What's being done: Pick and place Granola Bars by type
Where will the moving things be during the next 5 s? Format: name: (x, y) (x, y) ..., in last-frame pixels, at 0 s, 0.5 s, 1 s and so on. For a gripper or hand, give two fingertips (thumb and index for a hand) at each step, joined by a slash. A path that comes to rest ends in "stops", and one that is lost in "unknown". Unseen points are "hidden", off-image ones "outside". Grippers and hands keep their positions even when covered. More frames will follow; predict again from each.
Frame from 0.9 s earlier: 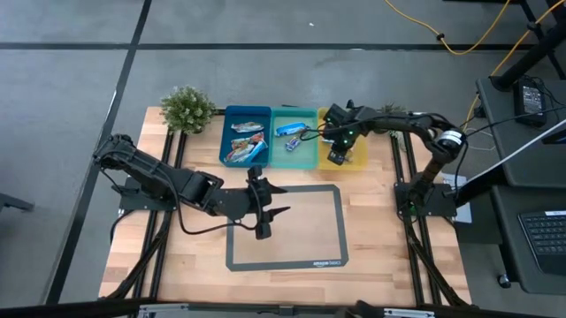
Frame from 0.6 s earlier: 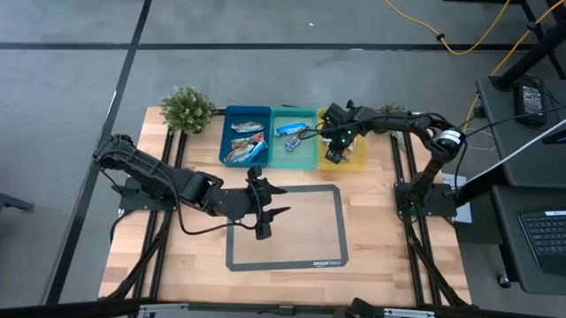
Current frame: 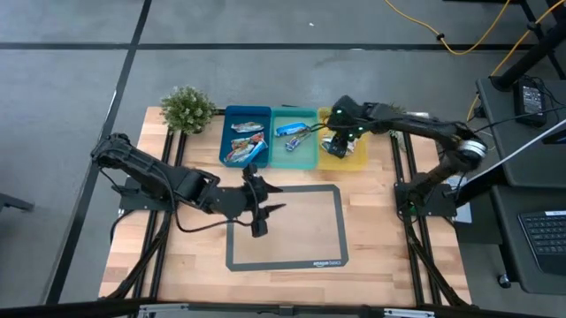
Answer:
robot's left gripper: (284, 192)/(287, 205) (247, 155)/(247, 155) (225, 158)/(225, 158) (221, 168)/(221, 168) (225, 163)/(225, 163) (228, 167)/(228, 167) (226, 175)/(226, 176) (224, 177)/(224, 177) (223, 168)/(223, 168) (225, 179)/(225, 179) (225, 177)/(225, 178)
robot's right gripper: (331, 146)/(335, 138) (354, 136)/(354, 136) (364, 155)/(364, 155) (360, 161)/(360, 160) stops

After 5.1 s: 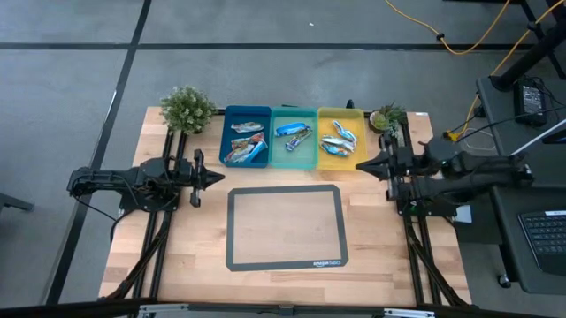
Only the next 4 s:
human hand: outside outside outside outside outside outside outside (555, 267)/(521, 267) (550, 255)/(512, 253)
robot's right gripper: (357, 166)/(357, 166) (360, 178)/(360, 178) (362, 190)/(362, 190) (358, 193)/(357, 193) stops

